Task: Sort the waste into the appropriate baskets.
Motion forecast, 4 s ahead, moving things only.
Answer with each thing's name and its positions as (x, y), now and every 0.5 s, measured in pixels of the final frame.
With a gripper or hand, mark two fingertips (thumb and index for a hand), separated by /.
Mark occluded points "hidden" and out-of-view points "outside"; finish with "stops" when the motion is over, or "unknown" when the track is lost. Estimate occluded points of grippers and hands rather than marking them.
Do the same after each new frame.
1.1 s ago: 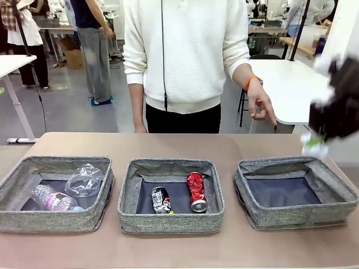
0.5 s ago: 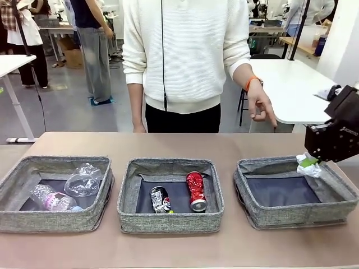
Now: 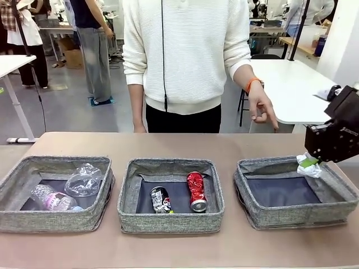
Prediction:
crumpled white paper: (309, 165) (309, 165) (306, 158) (302, 157) (301, 182) (305, 189) stops
human hand on the left: (146, 142)/(141, 151) (146, 142)/(141, 151) (146, 142)/(141, 151) (146, 142)/(141, 151) (145, 142)/(140, 151) (142, 142)/(136, 151) (139, 143)/(133, 152) stops
human hand on the right: (254, 118)/(277, 129) (255, 119)/(278, 129) (254, 119)/(278, 129) (253, 118)/(277, 129) (252, 117)/(276, 128) (213, 108)/(206, 112) (212, 135)/(214, 143) (207, 141)/(211, 151) (208, 142)/(212, 151)
robot's right gripper: (313, 148)/(310, 147) (307, 168)/(305, 167) (305, 154)/(303, 152) (314, 157)/(294, 144) (318, 156)/(295, 141) (310, 151)/(295, 129) (328, 107)/(349, 63) stops

